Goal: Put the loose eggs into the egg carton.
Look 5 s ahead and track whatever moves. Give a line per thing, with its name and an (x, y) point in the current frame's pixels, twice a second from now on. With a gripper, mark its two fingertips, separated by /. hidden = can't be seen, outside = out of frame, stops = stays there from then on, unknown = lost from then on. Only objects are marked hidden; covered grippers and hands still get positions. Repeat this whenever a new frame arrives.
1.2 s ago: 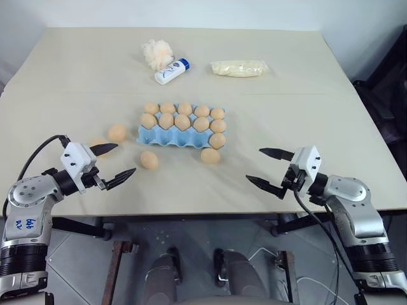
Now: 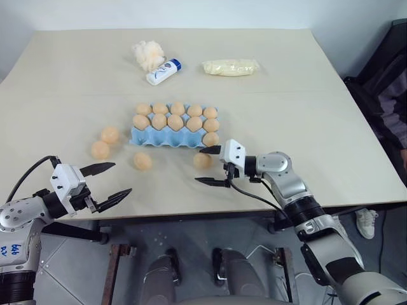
brown egg: (203, 161) (202, 167) (194, 140) (194, 136) (194, 137) (197, 137) (199, 137) stops
brown egg: (142, 161) (143, 161) (143, 161) (143, 160) (144, 160) (148, 161) (153, 158) (180, 136) stops
brown egg: (100, 150) (101, 149) (100, 149) (101, 149) (102, 149) (105, 148) (108, 147) (112, 145) stops
brown egg: (110, 135) (111, 134) (110, 135) (111, 134) (112, 134) (114, 133) (117, 133) stops
left gripper: (116, 164)/(132, 189) (123, 159)/(139, 184) (124, 159)/(141, 184) (110, 167)/(129, 188) (100, 170)/(121, 189) (137, 154)/(158, 170) (148, 150)/(165, 161) (174, 129)/(189, 140) (173, 122)/(191, 140) (122, 155)/(147, 166) (91, 170)/(118, 175)
right gripper: (199, 151)/(195, 179) (195, 158)/(191, 175) (190, 132)/(183, 146) (204, 123)/(195, 149) (228, 151)/(222, 181) (230, 157)/(224, 188) (229, 156)/(223, 186) (231, 155)/(223, 185) (233, 156)/(224, 184) (226, 150)/(217, 180) (221, 145)/(211, 176)

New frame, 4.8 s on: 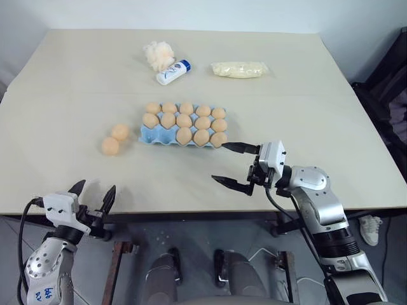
brown egg: (111, 146) (113, 147) (114, 148) (141, 135) (167, 132) (165, 132) (163, 133) stops
brown egg: (120, 132) (118, 132) (116, 132) (123, 130) (120, 130) (118, 131) (116, 132) (116, 130) (114, 130) (114, 127) (116, 116)
left gripper: (86, 180)/(115, 185) (98, 155)/(122, 159) (110, 139)/(127, 140) (141, 123)/(155, 129) (163, 114)/(183, 125) (101, 148)/(128, 156) (84, 157)/(112, 164) (104, 119)/(130, 124) (107, 115)/(132, 118) (112, 117)/(132, 120) (119, 103)/(131, 106)

